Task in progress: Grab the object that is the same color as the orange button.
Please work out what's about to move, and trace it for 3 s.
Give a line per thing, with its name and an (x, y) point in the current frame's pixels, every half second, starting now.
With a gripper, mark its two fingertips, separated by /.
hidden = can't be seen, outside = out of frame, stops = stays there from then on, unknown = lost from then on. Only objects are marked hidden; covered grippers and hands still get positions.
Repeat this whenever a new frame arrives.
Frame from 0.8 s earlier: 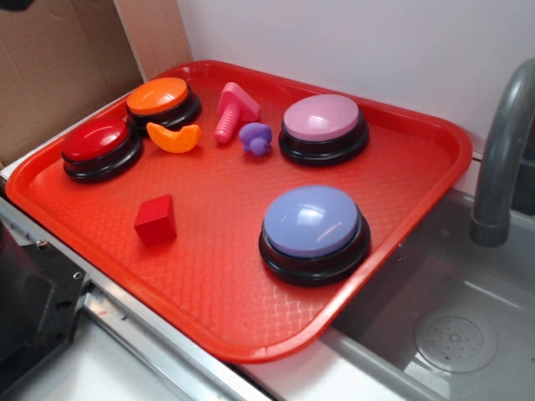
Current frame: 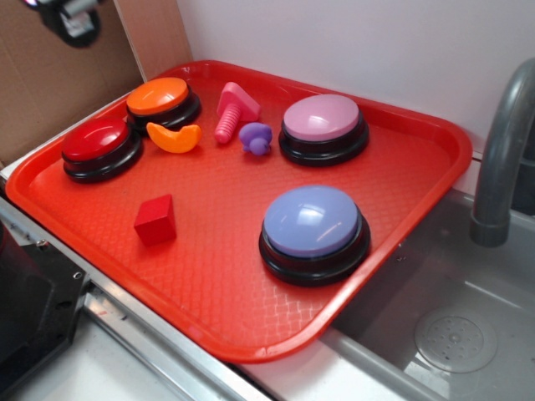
orange crescent-shaped toy: (174, 139) (174, 139) (174, 139) (174, 139) (174, 138) (175, 134) (160, 101)
robot's right gripper: (51, 14)/(86, 41) (140, 45)/(155, 83) (182, 89)/(181, 128) (199, 124)/(187, 161) (210, 129)/(195, 165) (207, 139)/(199, 157) (198, 114)/(197, 131)

